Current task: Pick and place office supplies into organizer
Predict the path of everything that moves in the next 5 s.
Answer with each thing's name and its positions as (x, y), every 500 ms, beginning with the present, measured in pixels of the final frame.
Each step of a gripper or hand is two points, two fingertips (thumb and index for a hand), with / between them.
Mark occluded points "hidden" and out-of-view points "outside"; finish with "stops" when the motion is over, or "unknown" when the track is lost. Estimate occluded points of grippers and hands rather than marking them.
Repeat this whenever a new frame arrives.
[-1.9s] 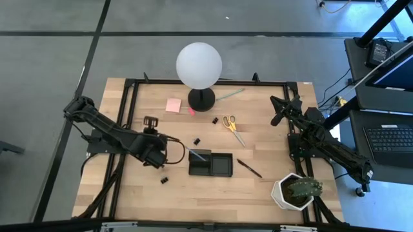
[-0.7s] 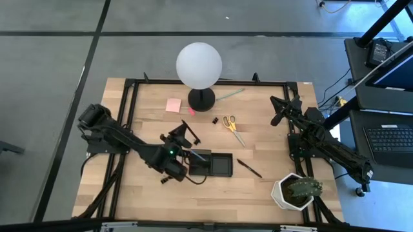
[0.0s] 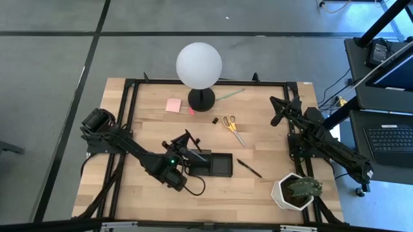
robot's left gripper: (189, 133)/(189, 133) (192, 138)/(192, 137) (193, 140)/(193, 140) (195, 141)/(193, 141) (199, 145)/(198, 145) (191, 158)/(193, 161) (197, 184)/(197, 189) (172, 170)/(173, 173) (161, 173)/(164, 176) (164, 172)/(166, 175) (163, 170)/(167, 175)

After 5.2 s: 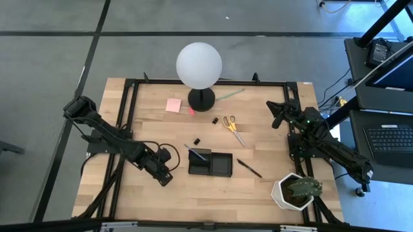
robot's left gripper: (163, 170)/(167, 175) (162, 172)/(166, 176) (163, 178)/(166, 182) (164, 178)/(165, 180) (172, 175)/(172, 175) (187, 171)/(187, 172) (191, 168)/(191, 168) (193, 169)/(193, 169) (194, 170)/(194, 170) (194, 170)/(194, 173) (186, 151)/(187, 154)

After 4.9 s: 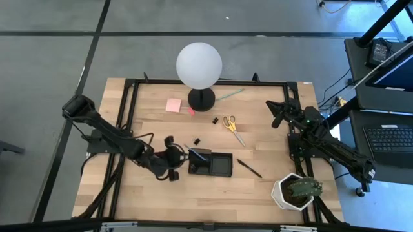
light blue pen: (195, 153) (195, 153) (195, 153) (195, 153) (195, 153) (195, 153) (195, 153) (195, 153) (196, 160) stops
black binder clip: (193, 168) (193, 168) (193, 168) (193, 168) (193, 168) (193, 168) (193, 168) (193, 168) (196, 175) (197, 179) (197, 179)
black binder clip: (197, 141) (197, 141) (197, 141) (197, 141) (197, 141) (197, 141) (197, 141) (197, 141) (203, 147) stops
pink sticky note pad: (174, 105) (174, 105) (174, 105) (174, 105) (174, 105) (174, 105) (178, 108) (186, 125) (187, 150) (173, 175) (175, 184)
pink eraser: (192, 111) (192, 111) (192, 111) (192, 111) (192, 111) (192, 111) (192, 111) (199, 119) stops
robot's left gripper: (189, 155)/(190, 158) (174, 133)/(176, 135) (170, 115)/(172, 117) (166, 109)/(169, 111) (171, 104)/(173, 106) (173, 105)/(174, 105) (174, 111)/(175, 112) (182, 131)/(183, 132) (181, 156)/(181, 156) (166, 176)/(166, 177) (169, 184)/(169, 184)

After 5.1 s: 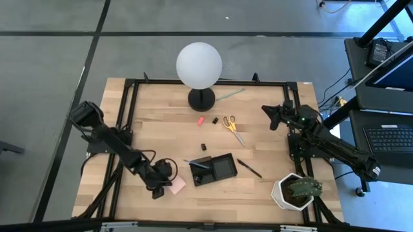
pink sticky note pad: (176, 184) (180, 188) (179, 188) (177, 192) stops
robot's left gripper: (171, 185)/(171, 185) (174, 188)/(174, 188) (174, 189)/(174, 189) (172, 192)/(171, 192) (171, 194)/(171, 194) (168, 198)/(168, 198) (168, 198)/(168, 198) (168, 195)/(168, 195) stops
robot's right gripper: (262, 108)/(262, 107) (264, 110)/(264, 109) (231, 120)/(231, 118) (205, 151)/(204, 149) (191, 180)/(191, 178) (182, 195)/(182, 193) (181, 196)/(181, 195) (180, 195)/(180, 194) (181, 195)/(181, 194) stops

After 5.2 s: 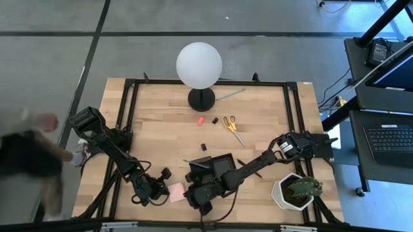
pink sticky note pad: (176, 192) (177, 192) (177, 191) (178, 190) (178, 190) (179, 189) (180, 190) (180, 195) (187, 192) (197, 182) (206, 172)
passerby's hand: (54, 117)/(57, 124) (67, 47)/(75, 52) outside outside outside outside outside outside outside outside outside
robot's left gripper: (170, 194)/(170, 194) (170, 194)/(170, 194) (169, 196)/(168, 199) (172, 188)/(168, 191) (173, 186)/(170, 188) (174, 184)/(173, 185) (176, 189)/(175, 189) (173, 193)/(173, 193) (182, 188)/(182, 188) (196, 176)/(196, 177) (202, 164)/(202, 164)
robot's right gripper: (184, 195)/(184, 194) (182, 194)/(182, 193) (186, 192)/(185, 191) (186, 193)/(186, 192) (186, 193)/(186, 192) (186, 194)/(186, 192) (186, 194)/(186, 193) (182, 198)/(181, 197) (198, 189)/(198, 187) (212, 166)/(212, 164) (229, 148)/(229, 147)

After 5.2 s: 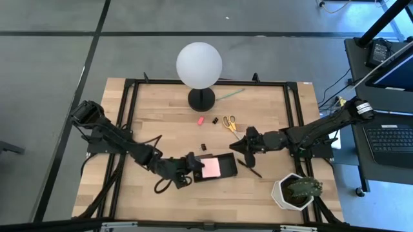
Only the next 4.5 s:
pink sticky note pad: (210, 168) (214, 166) (216, 158) (217, 160) (219, 159) stops
robot's left gripper: (204, 166)/(204, 166) (208, 165)/(208, 165) (211, 155)/(211, 155) (212, 157)/(212, 157) (213, 158)/(213, 158) (215, 155)/(215, 155) (215, 155)/(215, 155) (215, 153)/(215, 153) (215, 152)/(215, 152) (213, 143)/(213, 148)

